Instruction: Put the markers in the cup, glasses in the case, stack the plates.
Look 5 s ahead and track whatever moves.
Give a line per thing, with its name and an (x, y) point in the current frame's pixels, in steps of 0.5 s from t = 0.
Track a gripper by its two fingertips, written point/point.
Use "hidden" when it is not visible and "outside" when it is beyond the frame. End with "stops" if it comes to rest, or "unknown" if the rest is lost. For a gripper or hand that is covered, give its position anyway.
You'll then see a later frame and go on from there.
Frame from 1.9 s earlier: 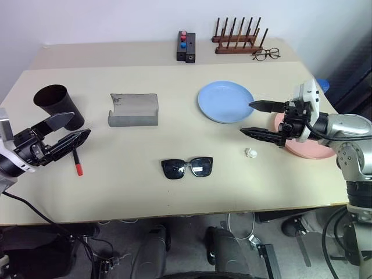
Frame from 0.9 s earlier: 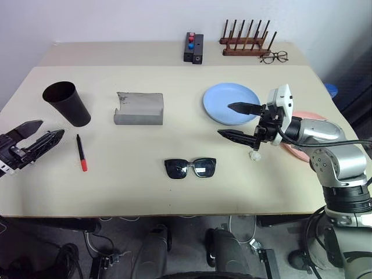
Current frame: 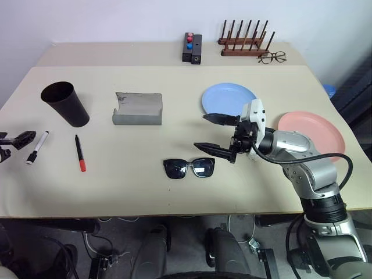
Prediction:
white marker with black cap: (39, 147) (39, 147) (39, 147) (43, 167) (50, 178) (49, 179) (48, 180) (55, 184) (41, 134) (28, 56) (34, 50)
left gripper: (7, 134)/(35, 133) (32, 146)/(55, 144) (37, 153)/(41, 152) (41, 174)/(43, 172) (51, 181)/(53, 181) (58, 174)/(60, 175) (64, 167)/(66, 170) (66, 167)/(67, 169) (42, 116)/(44, 118) (16, 35)/(20, 37) (22, 32)/(27, 32)
right gripper: (203, 116)/(194, 144) (205, 119)/(196, 145) (209, 117)/(199, 143) (208, 116)/(199, 143) (209, 116)/(199, 143) (210, 117)/(200, 143) (211, 118)/(201, 144) (212, 118)/(201, 144) (214, 114)/(202, 140) (216, 98)/(204, 124) (218, 98)/(206, 123)

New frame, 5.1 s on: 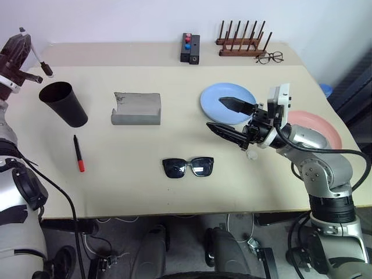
white marker with black cap: (37, 52) (46, 87) hidden hidden hidden hidden hidden hidden hidden hidden hidden
black marker with red cap: (79, 153) (79, 153) (79, 153) (79, 153) (79, 153) (79, 153) (78, 154) (80, 154) (93, 132) (63, 60) (28, 50)
left gripper: (24, 35)/(30, 35) (37, 64)/(44, 66) (31, 60)/(60, 63) (22, 92)/(61, 97) (45, 117)/(80, 121) (66, 134)/(96, 138) (67, 142)/(91, 147) (78, 149)/(84, 150) (92, 130)/(97, 131) (62, 61)/(67, 63) (27, 51)/(32, 52)

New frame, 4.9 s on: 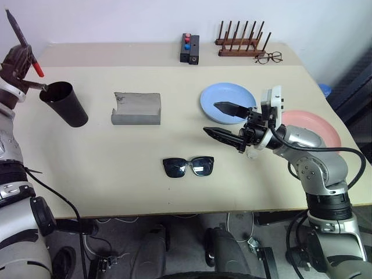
black marker with red cap: (26, 44) (37, 74) (57, 94) hidden hidden hidden hidden hidden hidden hidden hidden
gray glasses case: (137, 109) (137, 109) (137, 109) (137, 109) (135, 110) (128, 115) (121, 132) (114, 164) (117, 175) (122, 177) (123, 177)
left gripper: (24, 45)/(30, 46) (35, 74)/(41, 75) (23, 73)/(58, 77) (105, 80)/(126, 96) (140, 112)/(151, 124) (144, 123)/(147, 125) (134, 141)/(136, 144) (126, 175)/(128, 178) (130, 187)/(131, 191) (138, 188)/(138, 194) (165, 162)/(164, 176)
right gripper: (213, 104)/(203, 128) (214, 103)/(204, 128) (215, 103)/(204, 127) (217, 103)/(205, 126) (219, 103)/(206, 126) (219, 102)/(206, 125) (218, 102)/(206, 126) (219, 106)/(208, 132) (219, 106)/(208, 131) (222, 107)/(211, 132) (233, 118)/(224, 143)

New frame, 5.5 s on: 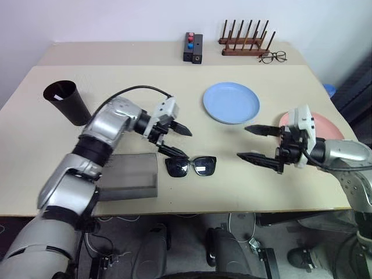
black sunglasses: (188, 167) (188, 167) (195, 170) (180, 172) (151, 176) (123, 179) (125, 180) (126, 186) stops
left gripper: (192, 135)/(189, 158) (199, 151)/(194, 173) (199, 163)/(197, 171) (182, 167)/(181, 173) (154, 170)/(154, 176) (126, 174)/(126, 180) (128, 174)/(127, 182) (131, 178)/(125, 196) (132, 165)/(126, 183) (134, 131)/(134, 135) (134, 152)/(133, 154)
right gripper: (244, 128)/(237, 154) (251, 134)/(241, 159) (252, 130)/(241, 156) (250, 127)/(239, 153) (246, 125)/(236, 151) (243, 124)/(233, 150) (242, 123)/(233, 149) (242, 123)/(233, 149) (242, 123)/(232, 148) stops

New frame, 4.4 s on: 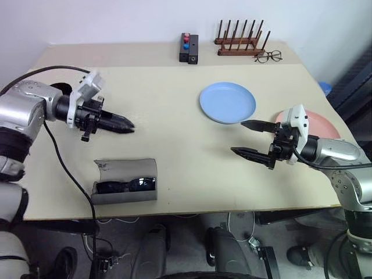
gray glasses case: (126, 181) (126, 181) (126, 183) (126, 186) (125, 189) stops
pink plate: (309, 137) (309, 137) (309, 137) (309, 137) (309, 137) (309, 137) (309, 137) (294, 123) (251, 93) (231, 90) (228, 101)
left gripper: (134, 126)/(134, 131) (134, 150)/(134, 152) (133, 159)/(133, 161) (133, 170)/(133, 174) (139, 169)/(139, 172) (149, 127)/(150, 142) (161, 108)/(163, 133) (162, 109)/(167, 134) (148, 103)/(160, 125) (145, 106)/(157, 127) (148, 117)/(155, 139)
right gripper: (241, 123)/(231, 148) (239, 121)/(230, 147) (240, 121)/(230, 147) (240, 121)/(230, 147) (241, 120)/(230, 146) (260, 117)/(244, 136) (284, 130)/(268, 142) (276, 130)/(270, 136) (241, 104)/(234, 110) (230, 93)/(219, 103) (242, 108)/(228, 125)

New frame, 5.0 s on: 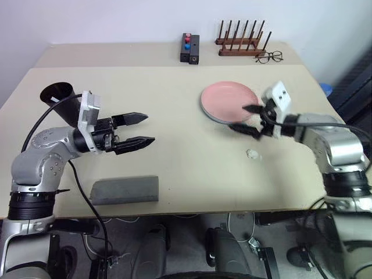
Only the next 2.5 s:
crumpled white paper ball: (252, 155) (249, 153) (243, 134) (237, 104) (231, 99) (227, 109)
left gripper: (148, 117)/(155, 139) (157, 119)/(163, 143) (161, 118)/(168, 142) (157, 105)/(169, 125) (142, 104)/(155, 124) (119, 120)/(128, 141)
right gripper: (242, 108)/(228, 125) (250, 139)/(244, 147) (247, 134)/(244, 138) (240, 104)/(236, 108) (234, 100)/(227, 113) (230, 112)/(223, 138)

